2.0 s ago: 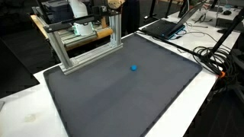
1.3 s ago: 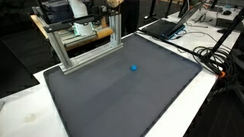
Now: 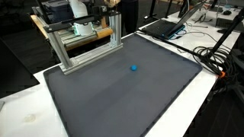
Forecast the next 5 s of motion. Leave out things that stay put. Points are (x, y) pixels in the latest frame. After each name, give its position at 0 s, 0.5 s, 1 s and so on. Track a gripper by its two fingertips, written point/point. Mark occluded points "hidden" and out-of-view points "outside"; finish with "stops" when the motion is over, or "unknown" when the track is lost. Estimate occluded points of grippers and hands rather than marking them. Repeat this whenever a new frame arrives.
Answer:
gripper: (94, 3)/(107, 2) (94, 4)/(107, 3) (95, 5)/(108, 4) (95, 8)/(108, 7) (95, 9)/(108, 7) (96, 9)/(108, 8) (96, 9)/(108, 8) (96, 9)/(108, 8) (95, 11)/(108, 9) (97, 12)/(106, 11) (99, 13)/(105, 12)

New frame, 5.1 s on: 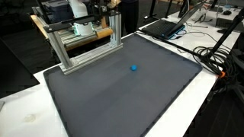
wooden roller: (104, 30) (108, 30) (116, 30) (128, 34) (134, 40) (134, 43) (134, 47) (135, 51) (136, 56) (136, 58) (136, 60)
gripper: (99, 13)/(105, 12) (102, 13)/(109, 12) (111, 11)/(118, 10) (125, 12)/(132, 11) (132, 23)/(139, 22) (132, 24)/(139, 23) (132, 33)/(138, 31) (134, 38)/(140, 36) (134, 39)/(140, 38) (135, 41)/(140, 39) (134, 44)/(140, 42)

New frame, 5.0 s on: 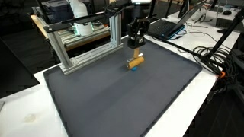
gripper: (134, 44)/(140, 42) (134, 45)/(140, 43) (134, 46)/(140, 44) (134, 47)/(140, 45) (134, 47)/(139, 45) (135, 48)/(141, 46) (135, 49)/(141, 47) (134, 48)/(140, 46) (133, 48)/(139, 46) (133, 48)/(138, 46) (135, 49)/(141, 46)

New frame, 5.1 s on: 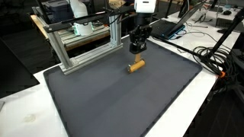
wooden roller: (137, 64) (139, 66) (138, 66) (137, 65) (136, 64) (135, 63) (132, 62) (129, 61) (126, 56) (127, 51) (129, 47)
gripper: (136, 49)/(142, 47) (137, 51)/(143, 49) (136, 51)/(142, 49) (136, 50)/(141, 48) (135, 50)/(141, 47) (134, 49)/(140, 47) (133, 48)/(139, 46) (130, 49)/(136, 47) (126, 45)/(131, 43) (127, 30)/(131, 28) (133, 29)/(133, 26)

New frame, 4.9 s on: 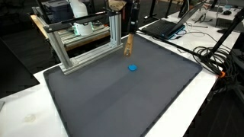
wooden roller: (129, 47) (131, 49) (135, 54) (132, 59) (132, 62) (132, 63) stops
gripper: (132, 29)/(133, 26) (136, 31)/(135, 27) (139, 36)/(137, 33) (136, 43)/(133, 40) (137, 48)/(134, 44) (137, 49)/(134, 45) stops

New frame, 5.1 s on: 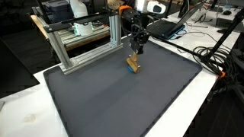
wooden roller: (133, 64) (133, 64) (132, 64) (129, 65) (125, 67) (124, 67) (126, 66) (129, 65) (131, 63) stops
gripper: (139, 49)/(135, 46) (138, 50)/(134, 46) (138, 50)/(134, 46) (137, 50)/(133, 47) (135, 51)/(131, 48) (132, 53)/(128, 49) (135, 52)/(131, 48) (136, 51)/(132, 47) (139, 49)/(135, 45) stops

